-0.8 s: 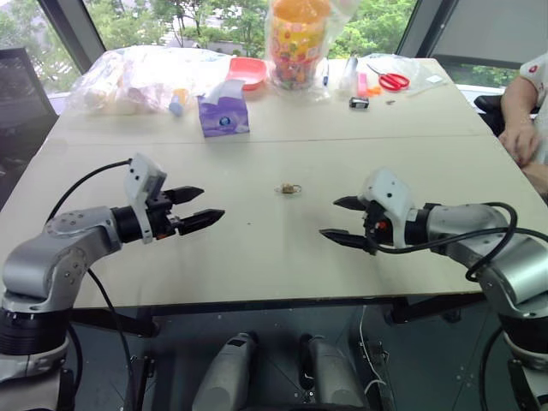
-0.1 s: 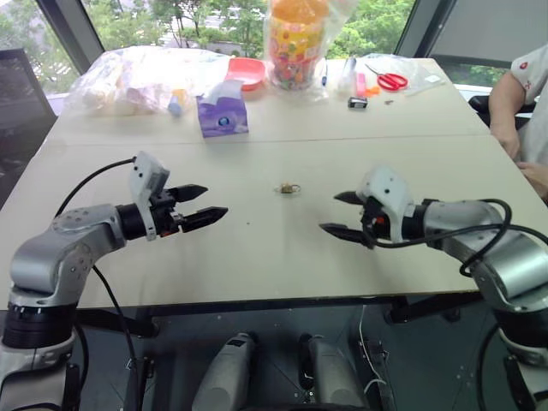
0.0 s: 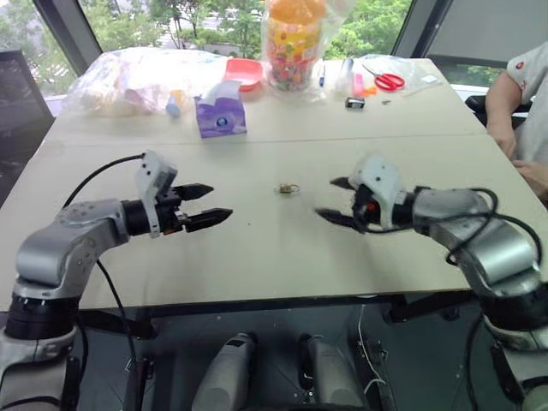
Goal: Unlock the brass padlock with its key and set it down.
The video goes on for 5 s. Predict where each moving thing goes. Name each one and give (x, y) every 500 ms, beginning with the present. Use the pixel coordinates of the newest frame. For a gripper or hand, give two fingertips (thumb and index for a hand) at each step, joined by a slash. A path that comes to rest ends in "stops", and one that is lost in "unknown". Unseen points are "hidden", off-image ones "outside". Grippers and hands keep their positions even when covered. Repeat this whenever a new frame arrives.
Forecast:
brass padlock: (289, 188) (281, 189) (274, 192) (269, 171) (260, 136) (256, 120) stops
small silver key: (277, 189) (270, 189) (264, 192) (258, 172) (246, 135) (241, 120) (241, 117) (241, 116) stops
left gripper: (233, 211)/(214, 188) (226, 215)/(209, 190) (222, 215)/(203, 187) (223, 187)/(202, 169) (228, 145)/(211, 137) (234, 122)/(220, 120) (240, 121)/(227, 120) (245, 123)/(232, 121) (245, 122)/(234, 118) (243, 118)/(233, 116) (247, 119)/(243, 116)
right gripper: (314, 211)/(329, 182) (285, 204)/(296, 182) (266, 198)/(273, 186) (263, 174)/(266, 166) (251, 142)/(253, 128) (246, 128)/(248, 111) (246, 125)/(248, 108) stops
hand on the left: (515, 147)/(509, 161) (509, 142)/(502, 156) (501, 139)/(495, 152) stops
hand on the right: (513, 161)/(512, 168) (506, 156)/(506, 163) (497, 152)/(497, 159) stops

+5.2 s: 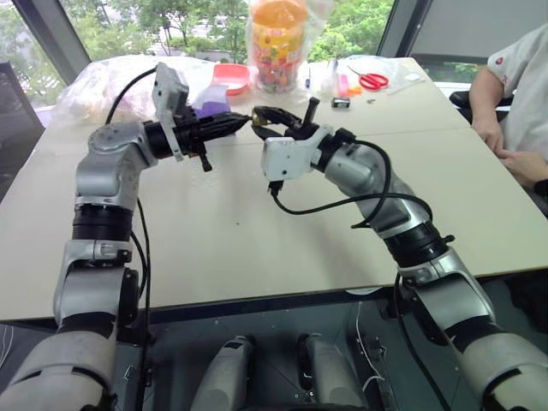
brass padlock: (260, 118) (260, 119) (257, 119) (254, 116) (256, 116) (257, 111) (262, 120) (263, 123) (265, 122) (267, 117) (283, 140)
small silver key: (247, 118) (245, 119) (242, 118) (240, 116) (241, 116) (237, 111) (243, 119) (245, 119) (248, 116) (250, 110) (269, 134)
left gripper: (250, 120)/(247, 116) (249, 123)/(242, 115) (249, 123)/(240, 114) (257, 122)/(238, 112) (256, 121)/(242, 114) (253, 116)/(240, 110) (258, 125)/(246, 118) (259, 127)/(247, 117) (261, 124)/(249, 114) (264, 119)/(251, 111) (283, 140)/(271, 135)
right gripper: (252, 126)/(254, 109) (250, 128)/(253, 110) (247, 128)/(249, 110) (245, 127)/(247, 108) (247, 127)/(248, 108) (263, 152)/(285, 104) (266, 118)/(304, 68) (274, 118)/(311, 73) (274, 128)/(309, 84) (284, 136)/(317, 95) (304, 179)/(333, 144)

